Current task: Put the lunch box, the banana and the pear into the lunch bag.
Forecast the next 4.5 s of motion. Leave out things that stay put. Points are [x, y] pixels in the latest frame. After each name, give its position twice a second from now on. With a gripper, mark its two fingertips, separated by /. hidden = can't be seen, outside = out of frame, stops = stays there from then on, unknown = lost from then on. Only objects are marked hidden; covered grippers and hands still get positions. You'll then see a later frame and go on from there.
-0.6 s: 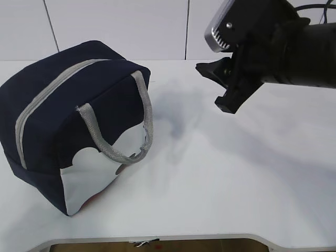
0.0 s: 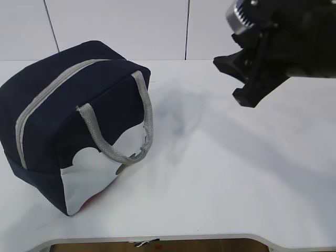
robot's right gripper: [218, 64]/[236, 40] [305, 38]/[331, 16] outside stops

